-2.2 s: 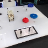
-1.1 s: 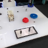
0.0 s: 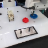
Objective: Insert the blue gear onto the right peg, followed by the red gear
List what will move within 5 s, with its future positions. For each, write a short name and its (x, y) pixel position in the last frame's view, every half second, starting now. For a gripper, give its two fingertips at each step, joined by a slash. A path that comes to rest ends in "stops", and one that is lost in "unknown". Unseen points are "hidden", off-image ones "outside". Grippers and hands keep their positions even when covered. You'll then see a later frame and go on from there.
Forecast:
blue gear: (34, 16) (34, 16) (34, 16) (34, 16) (35, 15) (36, 14) (36, 14) (35, 16) (34, 20) (33, 25) (33, 27)
robot gripper: (33, 15)/(43, 14) (30, 18)/(40, 16) (30, 18)/(40, 17) (30, 18)/(39, 16) (32, 17)/(39, 16) (33, 16)/(40, 14) (32, 16)/(41, 15) (30, 18)/(40, 16) (29, 22)/(39, 20) (28, 28)/(39, 26) (28, 30)/(38, 28)

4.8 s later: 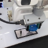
blue gear: (33, 28) (32, 26) (32, 26) (31, 26) (30, 27) (30, 27) (30, 27) (30, 26) (30, 26) (30, 27) (30, 27)
robot gripper: (28, 31)/(38, 28) (27, 29)/(38, 27) (27, 29)/(37, 27) (26, 29)/(37, 27) (25, 30)/(36, 28) (25, 30)/(35, 28) (25, 29)/(35, 27) (25, 29)/(36, 27) (25, 29)/(36, 27) (25, 30)/(36, 28) (25, 30)/(36, 28)

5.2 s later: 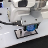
blue gear: (31, 28) (31, 27) (31, 27) (31, 27) (31, 27) (30, 28) (30, 30) (30, 31) stops
robot gripper: (25, 30)/(36, 28) (26, 30)/(36, 28) (26, 30)/(36, 28) (25, 30)/(36, 28) (26, 30)/(36, 28) (25, 31)/(36, 29) (25, 33)/(36, 31) (26, 30)/(37, 28) (26, 23)/(40, 20) (24, 20)/(37, 18) (22, 21)/(34, 18)

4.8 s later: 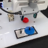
red gear: (26, 20) (26, 20) (26, 20) (26, 20) (27, 19) (28, 19) (29, 20) (29, 22) (30, 25) (30, 27) (30, 28)
robot gripper: (22, 20)/(35, 18) (21, 21)/(33, 19) (21, 22)/(31, 20) (22, 21)/(30, 20) (24, 20)/(30, 19) (24, 21)/(31, 19) (24, 22)/(32, 21) (25, 24)/(33, 23) (25, 27)/(33, 25) (26, 29)/(34, 27) (25, 29)/(34, 28)

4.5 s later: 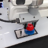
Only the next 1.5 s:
red gear: (30, 27) (30, 28) (30, 28) (30, 29)
robot gripper: (26, 29)/(34, 27) (25, 29)/(34, 28) (25, 30)/(35, 28) (24, 30)/(35, 28)

